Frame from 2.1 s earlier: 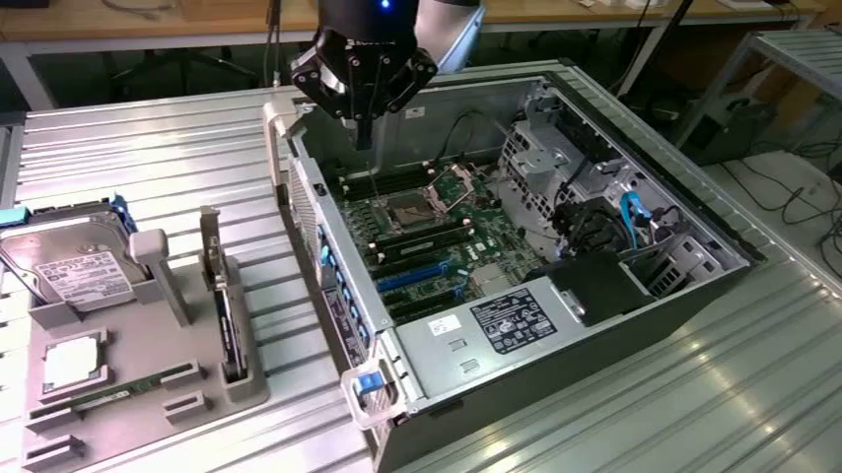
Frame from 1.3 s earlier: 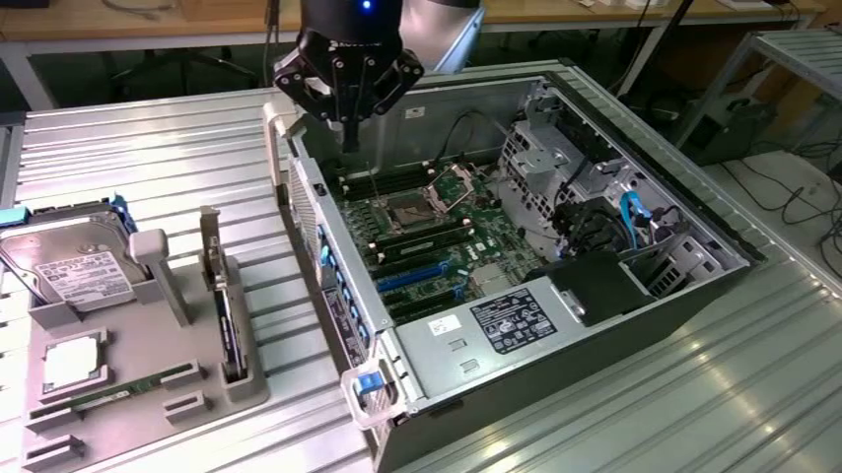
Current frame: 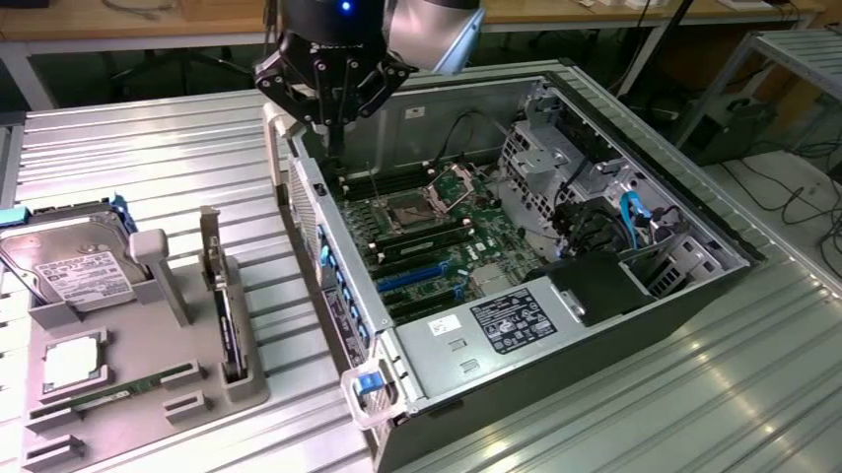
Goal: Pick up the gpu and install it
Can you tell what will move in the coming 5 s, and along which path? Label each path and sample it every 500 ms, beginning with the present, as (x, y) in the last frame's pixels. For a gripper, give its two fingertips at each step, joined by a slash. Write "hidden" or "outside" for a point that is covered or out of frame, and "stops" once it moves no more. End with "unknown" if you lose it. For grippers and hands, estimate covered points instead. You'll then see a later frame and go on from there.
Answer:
gripper: (335, 150)/(334, 150) (330, 151)/(330, 151) (326, 152)/(325, 152) (322, 153)/(321, 153) (317, 153)/(317, 154) (314, 154)/(313, 154) (309, 155)/(309, 155) (305, 156)/(304, 157) (301, 157)/(300, 158) (296, 159)/(295, 159) (290, 160)/(290, 160)

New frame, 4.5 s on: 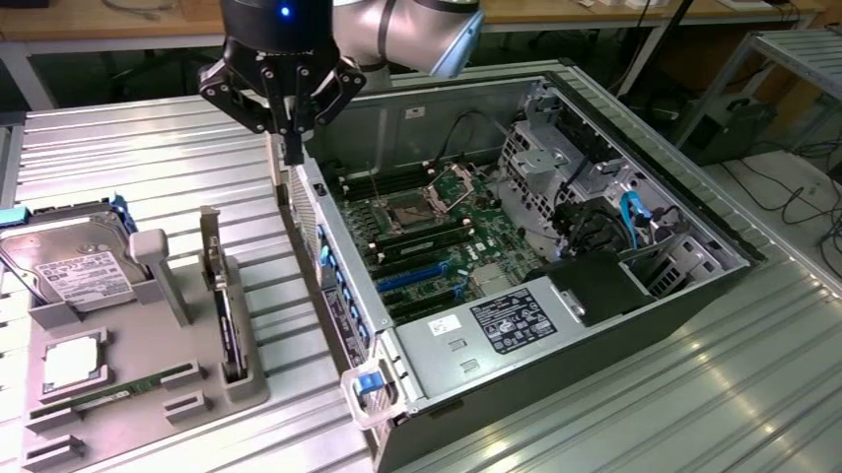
gripper: (296, 159)/(295, 159) (290, 160)/(290, 160) (286, 161)/(285, 161) (282, 163)/(281, 163) (279, 164)/(278, 164) (274, 168)/(274, 168) (271, 173)/(271, 173) (267, 179)/(266, 179) (263, 183)/(262, 184) (259, 187)/(258, 187) (247, 192)/(247, 192)

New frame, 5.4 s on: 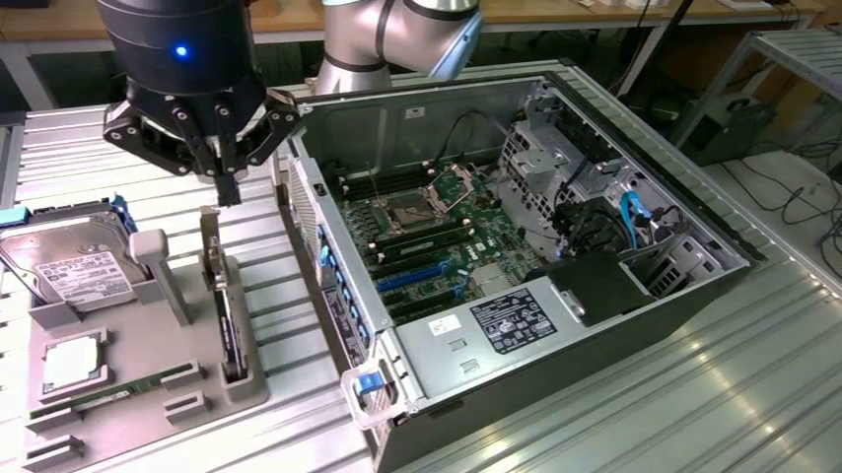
gripper: (233, 198)/(232, 199) (208, 207)/(207, 208) (191, 213)/(190, 213) (179, 217)/(178, 217) (169, 220)/(168, 220) (170, 220)/(169, 220) (191, 218)/(190, 218) (195, 217)/(194, 217) (195, 217)/(194, 217) (195, 217)/(193, 217) (215, 213)/(173, 220)

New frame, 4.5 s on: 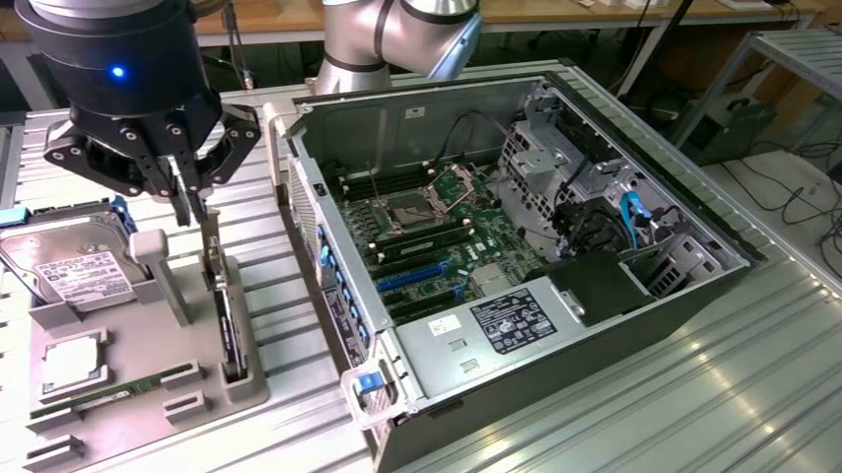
gripper: (195, 217)/(193, 217) (215, 213)/(173, 220) (226, 209)/(159, 221) (227, 211)/(160, 223) (229, 219)/(164, 231) (230, 224)/(166, 236) (231, 229)/(168, 241) (233, 234)/(170, 246) (234, 239)/(173, 251) (235, 244)/(175, 256) (237, 250)/(177, 262)

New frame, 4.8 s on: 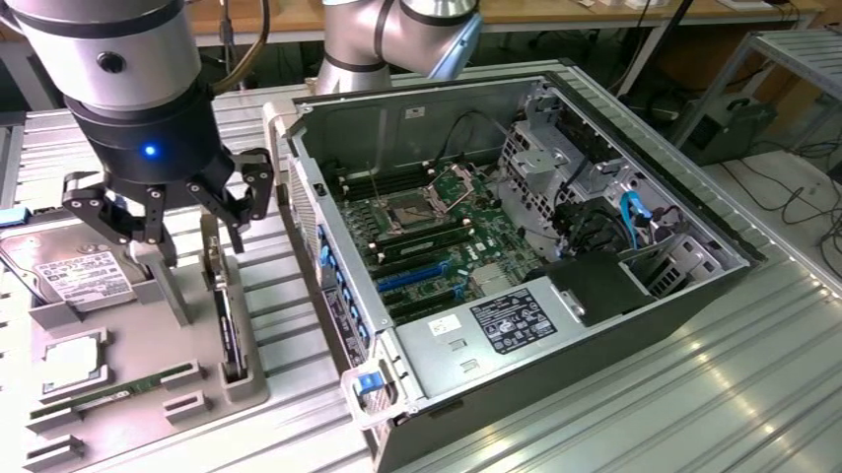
gripper: (236, 248)/(176, 260) (237, 253)/(179, 265) (239, 258)/(181, 270) (241, 264)/(184, 277) (243, 273)/(187, 285) (246, 288)/(190, 301) (249, 300)/(194, 314) (251, 307)/(196, 321) stops

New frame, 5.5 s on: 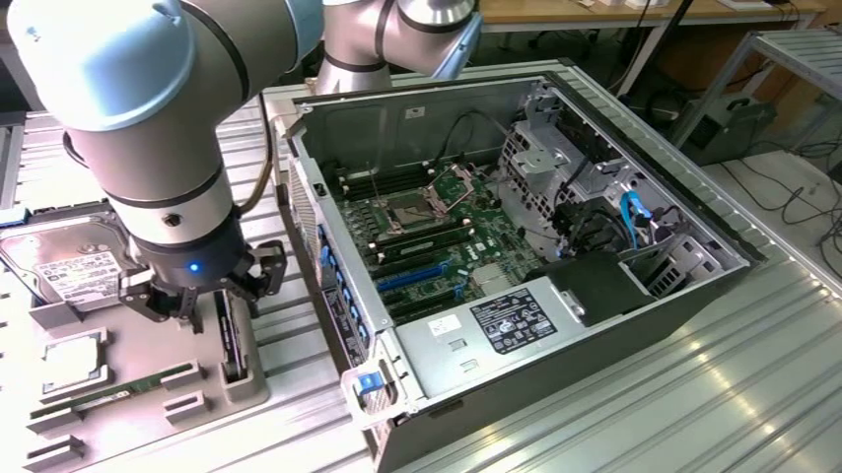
gripper: (253, 314)/(203, 327) (247, 317)/(209, 327) (242, 319)/(215, 326) (239, 320)/(219, 325) (238, 320)/(220, 325) (238, 320)/(220, 325) (238, 320)/(220, 325) (238, 320)/(220, 325) (238, 320)/(220, 325) (237, 318)/(219, 322) (234, 308)/(215, 313)

